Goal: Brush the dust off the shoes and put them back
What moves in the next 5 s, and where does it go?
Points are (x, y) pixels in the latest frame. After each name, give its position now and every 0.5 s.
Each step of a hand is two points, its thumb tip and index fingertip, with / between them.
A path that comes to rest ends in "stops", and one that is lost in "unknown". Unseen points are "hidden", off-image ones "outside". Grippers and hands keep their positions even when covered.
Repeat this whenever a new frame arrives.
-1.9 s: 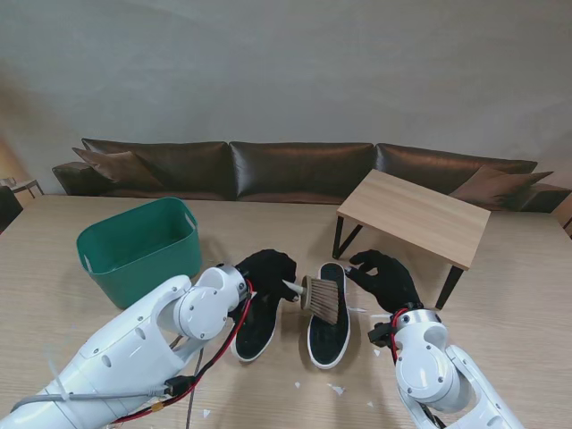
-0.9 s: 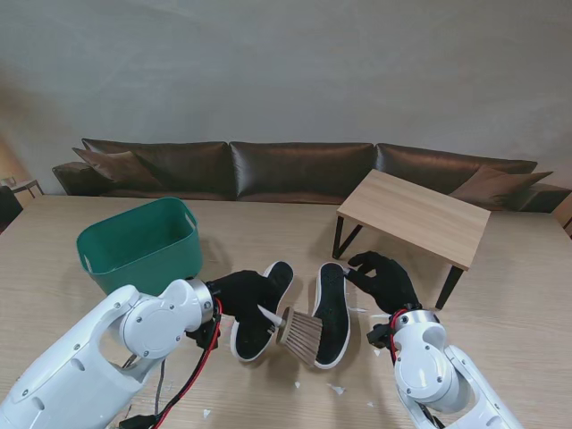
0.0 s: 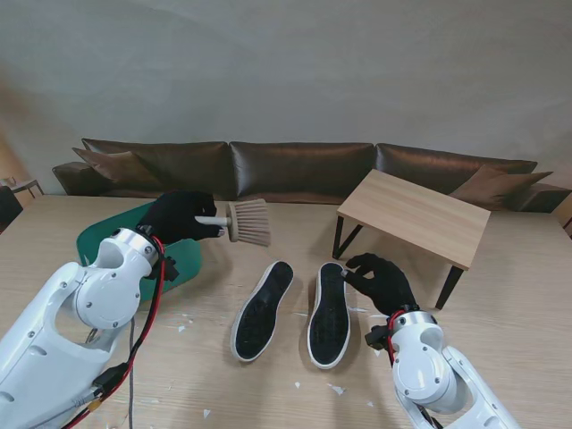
wooden brush with white handle: (240, 223) (196, 191) (178, 194) (164, 205) (156, 219) (151, 229) (146, 239) hidden hidden hidden hidden
left hand: (222, 232)/(214, 211) (179, 205)/(168, 185) (162, 208)/(151, 189) (149, 218)/(139, 200) (141, 232)/(130, 215) (137, 240)/(127, 225) (136, 244)/(126, 230) (141, 237)/(131, 227) (166, 230)/(159, 221) (221, 237)/(214, 230) (261, 262)/(251, 254)
right hand: (343, 273)/(346, 264) (341, 274)/(344, 265) (340, 276)/(343, 267) (338, 277)/(342, 268) (336, 279)/(340, 270) (335, 280)/(340, 272) (334, 281)/(339, 273) (334, 281)/(339, 273) (335, 280)/(339, 272) (337, 278)/(341, 270) (339, 275)/(343, 267)

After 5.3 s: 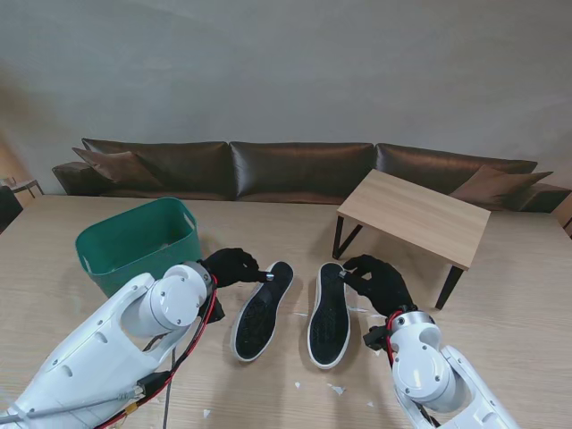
yellow sneaker with black sole: (261, 312) (262, 312) (265, 313) (255, 310) (251, 305) (260, 296) (265, 293) (267, 289) (267, 282) (268, 278) (267, 269)
left hand: (272, 276)/(258, 267) (283, 286)/(263, 276) (287, 287)/(266, 278) (277, 290)/(260, 273) (271, 291)/(257, 266) (274, 289)/(265, 259) (280, 294)/(273, 259) (280, 295)/(275, 259) (273, 289)/(273, 255) (249, 260)/(250, 237) (235, 257)/(236, 239)
right hand: (341, 273)/(343, 265) (341, 273)/(344, 265) (342, 272)/(345, 264) (337, 271)/(340, 262) (327, 267)/(331, 255) (306, 262)/(308, 236) (291, 269)/(289, 232) (281, 280)/(285, 246) (271, 284)/(281, 247) (270, 278)/(278, 241) (265, 266)/(273, 225)

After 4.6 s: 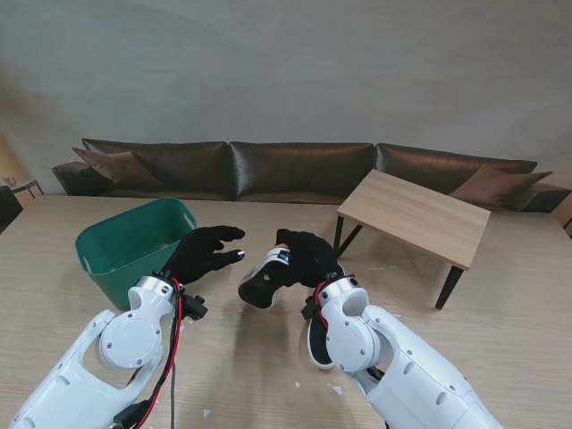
yellow sneaker with black sole: (268, 278) (267, 266) (279, 255) (280, 261) (272, 282) (265, 299) (262, 306) (260, 310) stops
left hand: (243, 254)/(244, 233) (233, 258)/(234, 240) (237, 261)/(236, 246) (237, 263)/(236, 253) (231, 267)/(229, 260) (225, 271)/(224, 264) (223, 274)/(221, 265) (223, 275)/(220, 267) (223, 276)/(221, 269) (226, 281)/(224, 273) (237, 285)/(235, 277)
right hand: (271, 277)/(278, 240) (264, 264)/(272, 222) (268, 260)/(273, 220) (263, 275)/(264, 236) (252, 308)/(251, 267) (247, 336)/(242, 293) (245, 348)/(238, 310) (244, 352)/(235, 326) (243, 347)/(238, 325) (248, 320)/(246, 290) (285, 292)/(286, 266)

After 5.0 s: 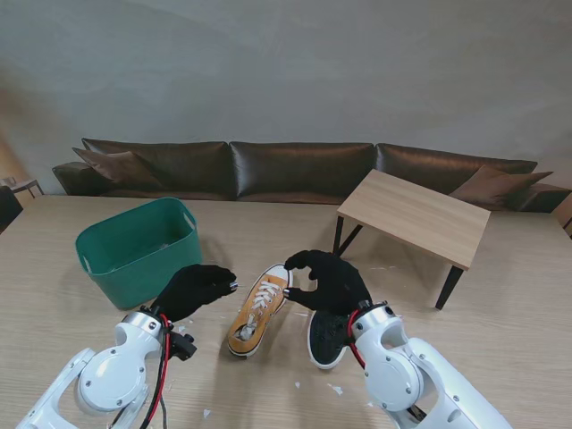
yellow sneaker with black sole: (260, 310) (260, 310) (260, 310) (260, 310) (260, 310) (261, 311) (261, 312) (262, 306) (262, 294) (272, 254) (305, 228)
left hand: (237, 285)/(235, 277) (233, 311)/(239, 297) (228, 336)/(243, 317) (224, 360)/(247, 335) (228, 361)/(245, 337) (233, 360)/(246, 335) (233, 355)/(247, 327) (231, 342)/(248, 312) (236, 332)/(248, 300) (244, 296)/(254, 264) (281, 267)/(289, 234)
right hand: (285, 292)/(286, 266) (301, 288)/(303, 264) (316, 284)/(319, 261) (331, 281)/(335, 258) (331, 280)/(335, 258) (332, 279)/(336, 258) (336, 275)/(339, 254) (341, 269)/(344, 249) (341, 267)/(345, 248) (341, 265)/(345, 248) (336, 270)/(341, 254)

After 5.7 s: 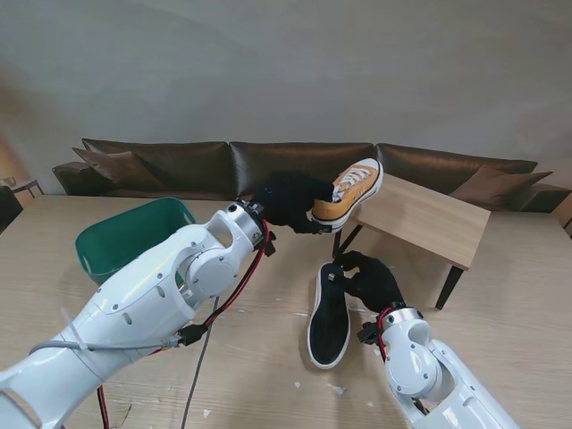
yellow sneaker with black sole: (349, 194) (355, 196) (362, 199) (368, 201) (372, 200) stops
left hand: (330, 229)/(337, 195) (344, 224)/(349, 192) (351, 225)/(357, 193) (357, 226)/(363, 195) (358, 226)/(364, 195) (363, 226)/(370, 199) (361, 223)/(367, 202) (362, 223)/(368, 195) (363, 220)/(370, 185) (360, 213)/(365, 175) (327, 219)/(331, 180)

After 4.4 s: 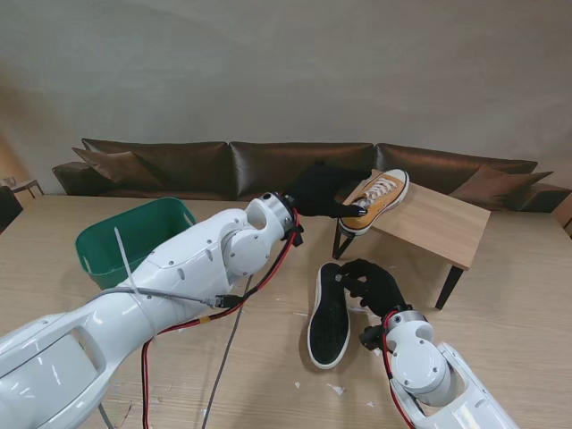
sneaker with black sole: (329, 316) (329, 316) (329, 316) (329, 316) (329, 316) (329, 316) (328, 316) (327, 318) (325, 321) (327, 324) (316, 317)
left hand: (366, 212)/(371, 174) (333, 218)/(337, 179) (306, 235)/(309, 202) (287, 263)/(288, 235) (277, 276)/(277, 252) (275, 283)/(274, 261) (274, 285)/(273, 264) (272, 286)/(271, 266) (269, 288)/(267, 268) (260, 283)/(257, 271) (269, 281)/(265, 273)
right hand: (336, 278)/(341, 269) (334, 280)/(339, 270) (333, 283)/(340, 273) (333, 288)/(346, 278) (318, 288)/(348, 275) (315, 288)/(348, 271) (307, 293)/(340, 269) (306, 300)/(335, 271) (302, 308)/(329, 273) (301, 312)/(335, 279) (291, 303)/(327, 275)

